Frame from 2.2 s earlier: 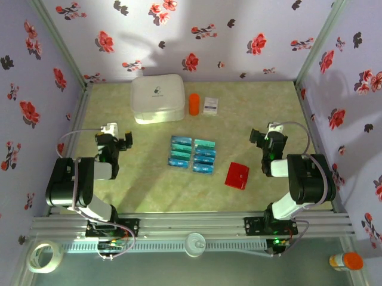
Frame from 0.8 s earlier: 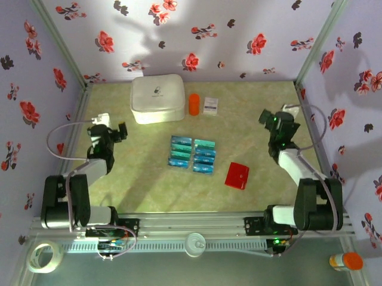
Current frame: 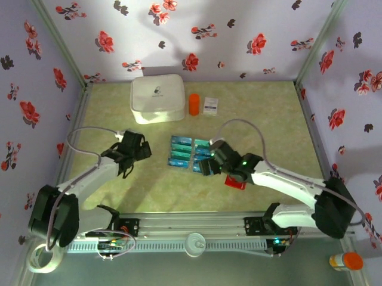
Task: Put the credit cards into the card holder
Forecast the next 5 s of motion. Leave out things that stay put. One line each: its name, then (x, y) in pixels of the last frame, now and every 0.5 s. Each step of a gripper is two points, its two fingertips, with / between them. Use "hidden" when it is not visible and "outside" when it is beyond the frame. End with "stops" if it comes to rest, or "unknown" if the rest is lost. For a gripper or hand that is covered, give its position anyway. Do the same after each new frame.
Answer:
clear rack of blue and green cards: (192, 155) (192, 155) (193, 154) (202, 142) (209, 133) stops
robot's left gripper: (123, 154)/(144, 148) (134, 156)/(154, 153) (141, 153)/(161, 151) (154, 142)/(174, 140) (160, 139)/(180, 138) (156, 138)/(176, 138) (148, 145)/(169, 142) (151, 146)/(171, 142) (153, 145)/(173, 142) stops
robot's right gripper: (205, 163)/(223, 157) (205, 175)/(224, 165) (207, 169)/(225, 159) (217, 158)/(236, 150) (224, 148)/(243, 143) (227, 156)/(249, 158) (237, 177)/(247, 184) (240, 182)/(249, 190) (240, 182)/(247, 189) (241, 182)/(246, 187) (238, 179)/(238, 179)

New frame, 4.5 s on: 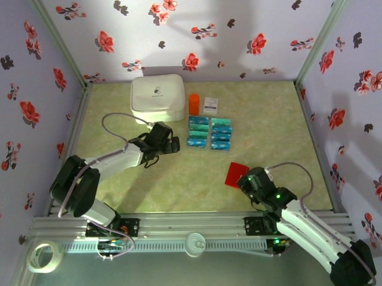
red card holder: (237, 176) (232, 171) (215, 158) (202, 150) (189, 142) (178, 136) (175, 139) (172, 143) (173, 145) (175, 140) (178, 133)
robot's left gripper: (154, 146)/(175, 143) (155, 146)/(175, 143) (158, 140)/(176, 132) (171, 134)/(179, 123) (175, 127)/(178, 120) (176, 124)/(176, 123) (173, 128)/(173, 128) (169, 131)/(170, 130) (170, 133)/(170, 132) (171, 129)/(172, 128) (173, 120)/(174, 119)
robot's right gripper: (241, 182)/(246, 188) (238, 179)/(238, 179) (222, 163)/(222, 164) (195, 146)/(195, 146) (188, 142)/(188, 142) (188, 141)/(188, 142) (192, 136)/(205, 140) (170, 140)/(186, 139) (187, 153)/(200, 153) (204, 150)/(222, 153) (196, 137)/(208, 143)

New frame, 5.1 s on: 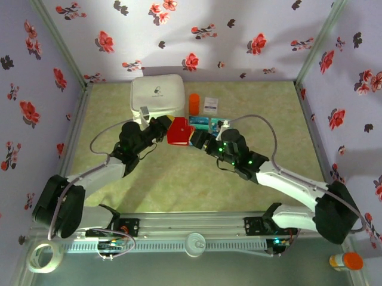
red card holder: (178, 131) (180, 127) (181, 125) (182, 126) (182, 126) (183, 136) (185, 146) (185, 155) (184, 160) (183, 165) (182, 169)
robot's left gripper: (173, 119)/(174, 118) (175, 115)/(175, 114) (175, 114)/(175, 113) (178, 115)/(177, 114) (178, 116)/(177, 114) (166, 126)/(170, 114) (174, 129)/(195, 127) (148, 155)/(170, 155) (148, 159)/(169, 161) (146, 165)/(167, 167) (146, 164)/(167, 166)
robot's right gripper: (193, 135)/(203, 141) (192, 128)/(197, 133) (194, 127)/(196, 131) (190, 124)/(191, 128) (189, 126)/(189, 126) (192, 136)/(192, 137) (196, 147)/(197, 147) (200, 151)/(200, 151) (195, 161)/(195, 161) (195, 164)/(196, 165) (202, 159)/(209, 163)

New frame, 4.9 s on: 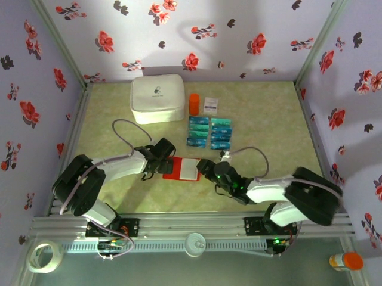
robot's left gripper: (146, 164)/(167, 166) (146, 165)/(166, 166) (145, 165)/(166, 167) (145, 165)/(166, 167) (168, 150)/(188, 147) (176, 163)/(193, 157) (167, 170)/(185, 166) (165, 170)/(183, 167) stops
robot's right gripper: (200, 162)/(206, 166) (202, 157)/(204, 157) (205, 163)/(205, 163) (208, 167)/(208, 167) (208, 167)/(208, 167) (208, 168)/(208, 168) (208, 168)/(208, 168) (203, 165)/(204, 165) (196, 163)/(196, 163) (194, 163)/(194, 164) (196, 161)/(196, 161)

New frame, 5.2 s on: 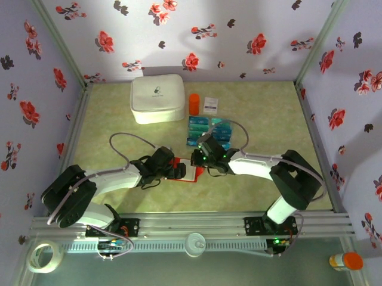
robot's left gripper: (163, 170)/(182, 170) (163, 170)/(182, 170) (163, 170)/(182, 170) (163, 170)/(177, 171) (163, 170)/(175, 171) (163, 170)/(177, 171) (152, 164)/(171, 162) (139, 161)/(158, 156) (138, 166)/(157, 161) (139, 167)/(158, 162) (140, 169)/(159, 164)
robot's right gripper: (194, 158)/(194, 158) (193, 162)/(193, 162) (188, 160)/(189, 161) (188, 161)/(188, 161) (184, 156)/(192, 158) (178, 157)/(185, 160) (170, 154)/(180, 159) (161, 152)/(172, 157) (162, 153)/(173, 158) (170, 156)/(178, 160) (176, 160)/(177, 161)

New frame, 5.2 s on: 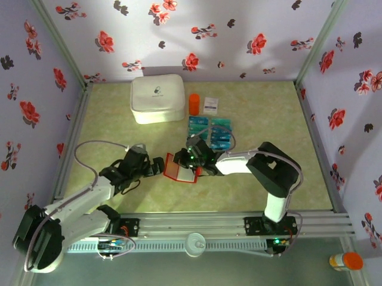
clear rack of blue and green cards: (209, 133) (209, 133) (209, 133) (209, 133) (209, 133) (209, 133) (209, 133) (209, 133) (212, 133) (215, 132) (217, 132)
robot's right gripper: (174, 159)/(175, 159) (175, 163)/(176, 163) (175, 162)/(175, 163) (184, 137)/(192, 139) (196, 142)/(206, 138) (194, 140)/(201, 135) (195, 141)/(201, 136) (197, 140)/(200, 138) (199, 139)/(200, 138) (206, 137)/(207, 136) (205, 138)/(207, 136)

